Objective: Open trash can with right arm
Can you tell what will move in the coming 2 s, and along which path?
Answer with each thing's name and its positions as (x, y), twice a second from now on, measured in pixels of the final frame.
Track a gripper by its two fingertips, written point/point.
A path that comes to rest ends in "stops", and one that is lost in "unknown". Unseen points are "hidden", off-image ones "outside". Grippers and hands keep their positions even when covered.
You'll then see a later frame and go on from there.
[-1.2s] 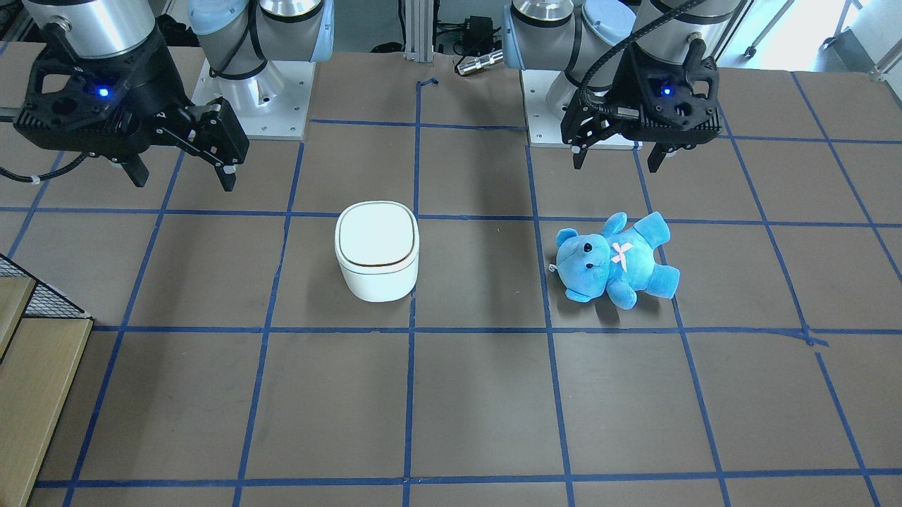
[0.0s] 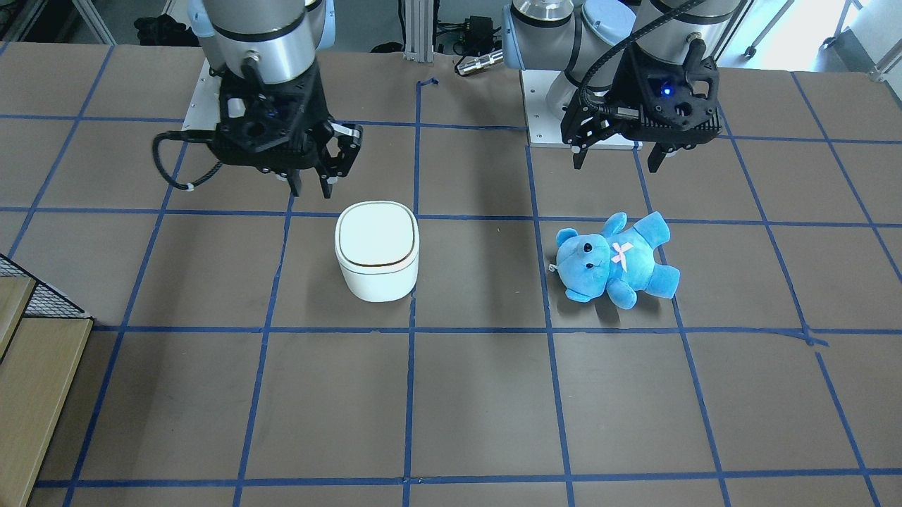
white trash can lid: (376, 232) (376, 232) (377, 232) (386, 223) (393, 215)
left gripper: (296, 196)/(328, 197) (326, 211)/(346, 212) (352, 224)/(363, 224) (336, 208)/(365, 208) (323, 194)/(368, 194)

